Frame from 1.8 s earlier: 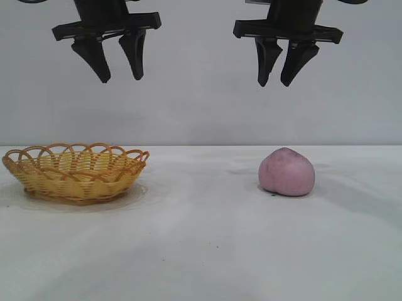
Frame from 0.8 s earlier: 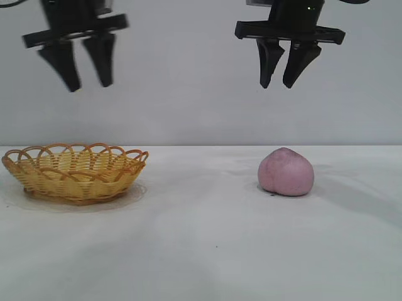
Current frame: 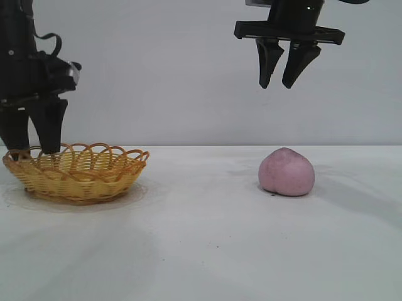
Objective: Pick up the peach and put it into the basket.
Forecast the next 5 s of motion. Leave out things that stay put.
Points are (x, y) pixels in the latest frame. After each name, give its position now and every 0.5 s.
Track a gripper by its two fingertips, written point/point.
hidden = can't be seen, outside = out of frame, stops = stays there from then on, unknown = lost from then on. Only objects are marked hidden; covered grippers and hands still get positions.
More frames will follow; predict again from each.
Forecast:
yellow wicker basket: (77, 174) (92, 172) (138, 124) (118, 173) (111, 191) (108, 198) stops
left gripper: (21, 158)/(51, 153) (28, 167)/(49, 169) (71, 144)/(82, 129) (38, 192)/(56, 179) (19, 205)/(61, 177) (5, 175)/(31, 147) outside outside outside outside outside
right gripper: (264, 88)/(288, 88) (264, 88)/(288, 88) (265, 89)/(289, 89) (264, 89)/(288, 89) (264, 89)/(287, 89) (263, 88)/(287, 89) (263, 89)/(287, 90) (264, 96)/(288, 97) (264, 118)/(289, 119) (269, 133)/(294, 134) (271, 156)/(293, 155)

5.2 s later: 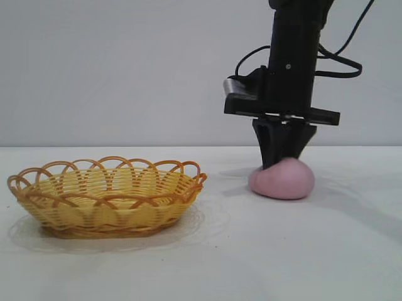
pink peach: (282, 179) (201, 86) (142, 136) (117, 179) (114, 185) stops
right gripper: (270, 169)/(290, 167) (194, 69)/(216, 60) (135, 119)/(156, 110) (103, 156)/(142, 152) (187, 125)/(233, 126) outside outside outside outside outside outside

